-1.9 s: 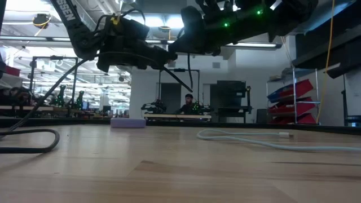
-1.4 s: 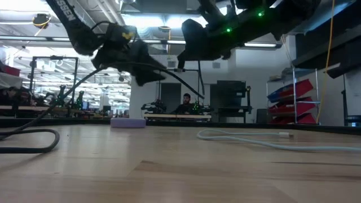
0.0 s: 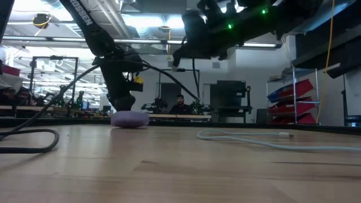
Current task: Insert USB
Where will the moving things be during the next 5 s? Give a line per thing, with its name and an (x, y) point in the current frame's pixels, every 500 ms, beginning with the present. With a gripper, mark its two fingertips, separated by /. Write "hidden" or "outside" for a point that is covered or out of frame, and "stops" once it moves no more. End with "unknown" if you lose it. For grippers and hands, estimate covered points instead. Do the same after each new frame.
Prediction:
purple USB hub: (130, 120) (128, 121) (127, 123) (129, 123) (137, 123) (146, 124) (154, 124) (158, 124) stops
black USB cable: (81, 91) (77, 97) (72, 102) (70, 105) (70, 105) (71, 105) (73, 105) (75, 106) (77, 106) stops
robot's left gripper: (127, 118)/(130, 122) (127, 110)/(129, 114) (115, 103)/(121, 105) (108, 114)/(113, 118) (114, 126)/(117, 127) (128, 124)/(128, 126) (133, 127)/(133, 128) (140, 123)/(141, 121) (141, 121)/(145, 119) (143, 118)/(147, 117) (137, 117)/(147, 118)
robot's right gripper: (175, 56)/(175, 56) (144, 76)/(144, 76) (133, 84)/(133, 84) (134, 87)/(134, 87) (133, 89)/(133, 89) (144, 92)/(144, 92) (145, 82)/(145, 82) (163, 77)/(163, 77) (160, 73)/(160, 73) stops

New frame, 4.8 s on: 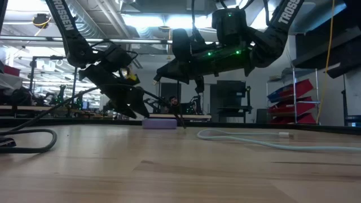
purple USB hub: (160, 124) (161, 124) (162, 124) (162, 124) (164, 124) (166, 124) (168, 124) (171, 125) stops
black USB cable: (78, 106) (78, 106) (78, 106) (78, 106) (78, 106) (78, 106) (82, 108) (95, 113) (99, 115) stops
robot's left gripper: (136, 117)/(148, 116) (139, 116)/(149, 117) (144, 114)/(152, 114) (154, 117)/(160, 118) (157, 118)/(163, 116) (155, 117)/(161, 116) (158, 119)/(162, 119) (161, 120)/(165, 117) (161, 121)/(164, 121) stops
robot's right gripper: (159, 73)/(159, 73) (158, 73)/(158, 73) (157, 72)/(157, 72) (157, 72)/(157, 72) (157, 72)/(157, 73) (156, 71)/(156, 71) (161, 75)/(161, 75) (176, 92)/(176, 92) (180, 98)/(180, 98) (176, 105)/(176, 105) (179, 105)/(179, 105)

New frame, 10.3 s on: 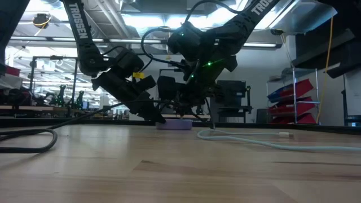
robot's right gripper: (183, 110)/(183, 110) (182, 107)/(182, 107) (182, 104)/(182, 104) (182, 109)/(182, 109) (181, 111)/(181, 111) (180, 113)/(180, 113) (181, 117)/(181, 117) (183, 117)/(183, 117) (186, 116)/(186, 116) (189, 117)/(189, 117) (186, 118)/(186, 118)

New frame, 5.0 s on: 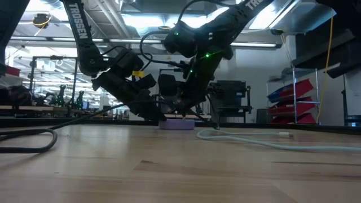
black USB cable: (105, 116) (105, 116) (105, 116) (106, 118) (111, 124) (112, 122) stops
robot's right gripper: (186, 118)/(186, 118) (186, 120)/(186, 120) (186, 121)/(186, 121) (186, 122)/(186, 122) (194, 131)/(194, 131) (192, 127)/(193, 127) (191, 110)/(196, 109) (200, 108)/(202, 108) (183, 118)/(193, 120) (182, 122)/(191, 124) (183, 123)/(188, 125)

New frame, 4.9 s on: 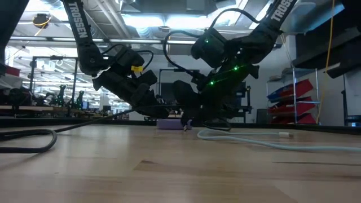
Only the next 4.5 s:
black USB cable: (112, 120) (109, 118) (102, 109) (94, 95) (92, 92) (95, 100) (104, 112) (117, 118) stops
robot's right gripper: (182, 123)/(189, 125) (181, 120)/(181, 120) (184, 73)/(184, 73) (184, 29)/(184, 29) (183, 26)/(183, 26) (175, 60)/(175, 60) (190, 107)/(190, 107) (196, 111)/(198, 113) (194, 108)/(197, 110) (186, 99)/(189, 105)

